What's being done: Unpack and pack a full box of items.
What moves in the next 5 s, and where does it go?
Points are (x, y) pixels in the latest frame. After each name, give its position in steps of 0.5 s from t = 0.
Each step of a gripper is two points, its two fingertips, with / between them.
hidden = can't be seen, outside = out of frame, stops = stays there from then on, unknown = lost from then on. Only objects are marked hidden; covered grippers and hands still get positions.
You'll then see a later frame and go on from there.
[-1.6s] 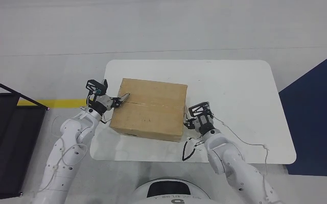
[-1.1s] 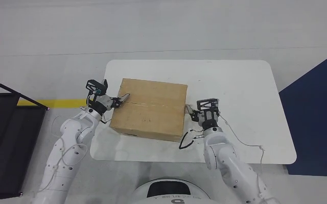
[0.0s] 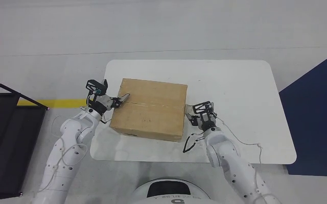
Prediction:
brown cardboard box: (150, 110) (150, 110) (150, 110) (150, 110) (150, 110) (155, 111) (162, 112) stops
clear packing tape strip: (190, 110) (191, 107) (191, 107) (188, 110) (187, 111) hidden hidden hidden hidden (200, 110) (200, 110)
robot's left gripper: (104, 80)/(130, 95) (104, 80)/(130, 95) (104, 80)/(130, 95) (95, 76)/(123, 88) (68, 79)/(99, 86) (101, 84)/(127, 96) (110, 85)/(135, 100) (108, 86)/(133, 99) (109, 85)/(133, 98) (99, 81)/(126, 92) (104, 78)/(131, 91)
robot's right gripper: (184, 113)/(212, 104) (188, 106)/(219, 103) (175, 107)/(209, 100) (166, 108)/(198, 98) (154, 111)/(185, 96) (139, 112)/(168, 95) (122, 114)/(153, 95) (173, 97)/(211, 89) (158, 103)/(194, 90) (140, 103)/(172, 91) (143, 99)/(175, 89)

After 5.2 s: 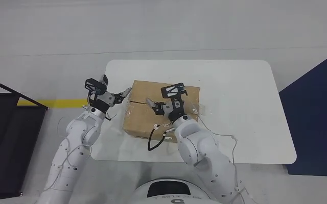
clear packing tape strip: (201, 110) (201, 110) hidden hidden hidden (180, 105) (173, 104) stops
robot's left gripper: (104, 75)/(131, 89) (105, 76)/(133, 90) (113, 83)/(140, 98) (114, 84)/(140, 99) (116, 85)/(142, 100) (115, 85)/(141, 101) (101, 80)/(130, 92) (99, 80)/(129, 92) (103, 80)/(131, 92) (101, 80)/(129, 92) (99, 79)/(128, 92)
robot's right gripper: (144, 100)/(176, 90) (146, 99)/(178, 90) (157, 97)/(190, 88) (175, 99)/(207, 96) (195, 107)/(218, 111) (173, 105)/(196, 102) (148, 106)/(174, 99) (178, 100)/(206, 97) (185, 107)/(207, 106) (175, 104)/(198, 102) (175, 104)/(199, 102)

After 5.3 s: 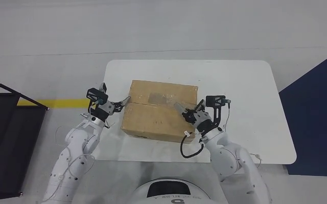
clear packing tape strip: (172, 102) (172, 103) (171, 103) (171, 103) (170, 103) (170, 103) (170, 103) (169, 104) (169, 105) (167, 105) (165, 105)
robot's left gripper: (103, 83)/(131, 97) (106, 83)/(133, 97) (106, 82)/(133, 96) (107, 83)/(134, 96) (107, 82)/(134, 96) (106, 82)/(133, 96) (105, 82)/(132, 95) (101, 80)/(129, 92) (98, 79)/(126, 91) (91, 80)/(121, 90) (88, 80)/(119, 90)
robot's right gripper: (173, 103)/(198, 101) (172, 104)/(196, 102) (160, 105)/(183, 101) (183, 102)/(208, 103) (171, 104)/(195, 102) (163, 104)/(186, 102) (156, 105)/(177, 102) (151, 103)/(169, 103) (139, 101)/(157, 102) (125, 98)/(145, 98) (135, 91)/(151, 91)

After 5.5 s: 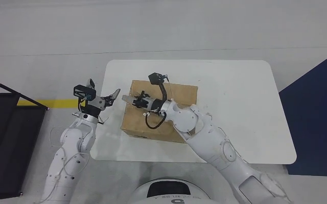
robot's left gripper: (89, 79)/(120, 90) (86, 78)/(118, 88) (89, 76)/(118, 81) (102, 63)/(130, 76) (105, 69)/(130, 82) (112, 82)/(124, 85) (126, 92)/(130, 93) (124, 92)/(124, 92) (124, 91)/(124, 91) (120, 93)/(120, 93) (119, 93)/(119, 93)
robot's right gripper: (121, 97)/(140, 96) (113, 99)/(130, 96) (115, 96)/(129, 92) (120, 100)/(133, 94) (127, 103)/(140, 97) (127, 104)/(140, 97) (128, 104)/(141, 98) (127, 104)/(140, 97) (143, 102)/(157, 93) (155, 105)/(168, 96) (163, 104)/(176, 96)

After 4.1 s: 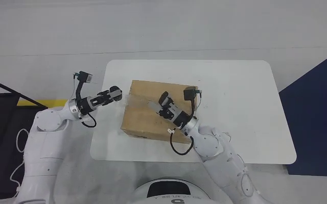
robot's left gripper: (122, 91)/(122, 91) (120, 92)/(120, 92) (119, 94)/(120, 94) (121, 93)/(121, 93) (123, 94)/(123, 94) (124, 93)/(124, 93) (107, 86)/(113, 86) (108, 93)/(117, 93) (119, 102)/(121, 98) (123, 98)/(123, 98) (124, 98)/(125, 98)
robot's right gripper: (147, 103)/(160, 94) (157, 104)/(170, 96) (164, 105)/(177, 96) (166, 106)/(179, 98) (168, 109)/(181, 99) (167, 109)/(180, 99) (166, 113)/(178, 102) (162, 109)/(177, 99) stops

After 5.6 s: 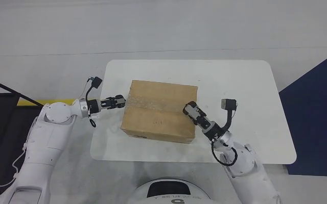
robot's left gripper: (126, 100)/(126, 100) (125, 99)/(125, 99) (126, 99)/(126, 99) (126, 100)/(126, 100) (126, 100)/(126, 100) (126, 100)/(127, 100) (126, 100)/(126, 100) (125, 100)/(125, 100) (123, 101)/(123, 101) (116, 98)/(121, 97) (101, 98)/(106, 94)
robot's right gripper: (186, 106)/(186, 104) (185, 104)/(191, 108) (178, 101)/(187, 108) (170, 99)/(180, 110) (162, 94)/(172, 107) (150, 93)/(163, 107) (141, 90)/(155, 104) (130, 91)/(146, 103) (123, 88)/(139, 101) (116, 89)/(134, 102) (103, 91)/(121, 104)

